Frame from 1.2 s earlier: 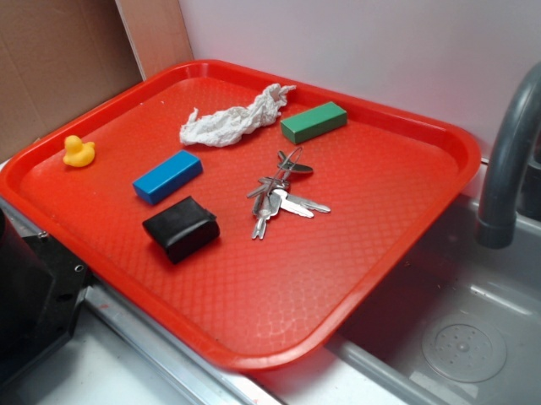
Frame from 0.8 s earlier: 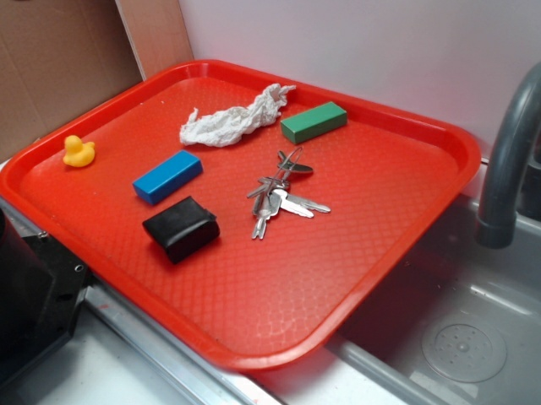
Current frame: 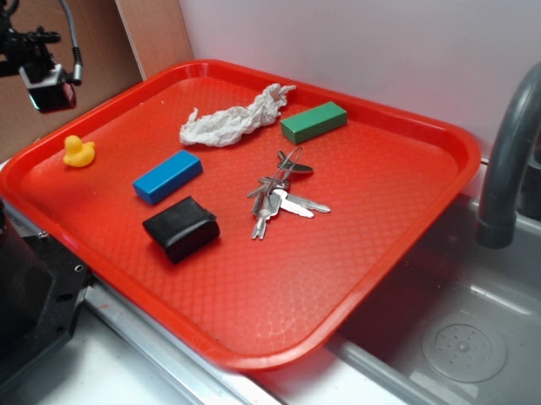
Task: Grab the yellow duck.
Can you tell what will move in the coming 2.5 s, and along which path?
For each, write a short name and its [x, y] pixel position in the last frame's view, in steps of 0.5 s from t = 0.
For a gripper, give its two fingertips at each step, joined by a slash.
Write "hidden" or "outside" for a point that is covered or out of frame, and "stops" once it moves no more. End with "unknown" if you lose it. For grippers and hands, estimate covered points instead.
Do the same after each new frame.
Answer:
yellow rubber duck: [79, 153] [76, 152] [65, 146] [54, 140] [39, 101] [26, 63]
robot's right gripper: outside/[57, 105] [22, 132]/[81, 121] [50, 149]/[99, 140] [49, 144]/[84, 140] [43, 129]/[78, 124] [27, 44]/[60, 41]

